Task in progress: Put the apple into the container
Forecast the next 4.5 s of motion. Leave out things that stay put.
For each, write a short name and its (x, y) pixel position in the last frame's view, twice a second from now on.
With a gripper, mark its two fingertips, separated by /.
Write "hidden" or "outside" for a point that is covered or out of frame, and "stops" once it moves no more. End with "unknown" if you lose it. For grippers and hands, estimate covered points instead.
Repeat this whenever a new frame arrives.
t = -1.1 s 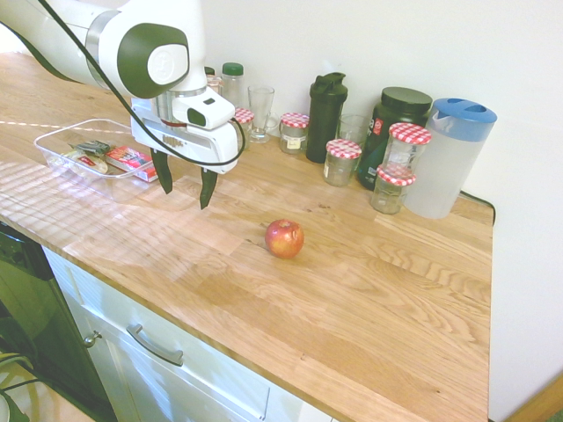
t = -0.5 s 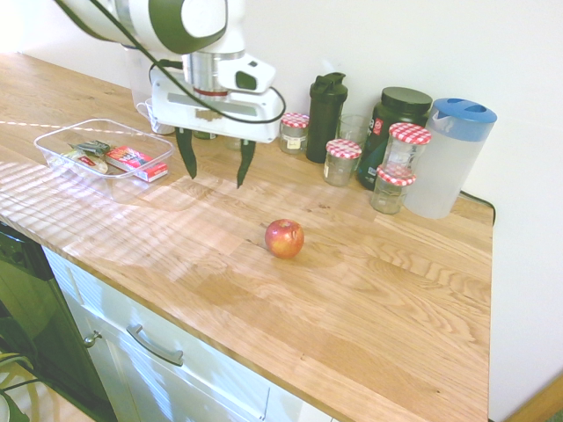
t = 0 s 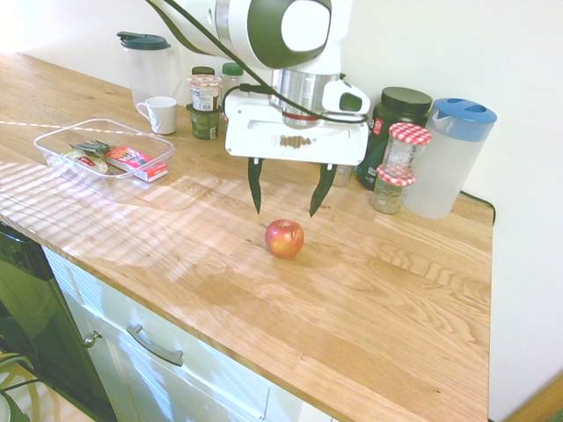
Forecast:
red apple: (284, 238) (284, 238) (284, 238) (284, 241) (268, 231) (212, 185) (156, 140) (132, 134) (139, 152) (139, 152)
robot gripper: (259, 214)/(311, 216) (261, 229)/(310, 231) (259, 241)/(306, 244) (260, 249)/(303, 252) (247, 241)/(286, 243) (194, 195)/(232, 197) (140, 150)/(177, 151) (117, 140)/(153, 145) (123, 155)/(158, 163) (122, 153)/(159, 159)

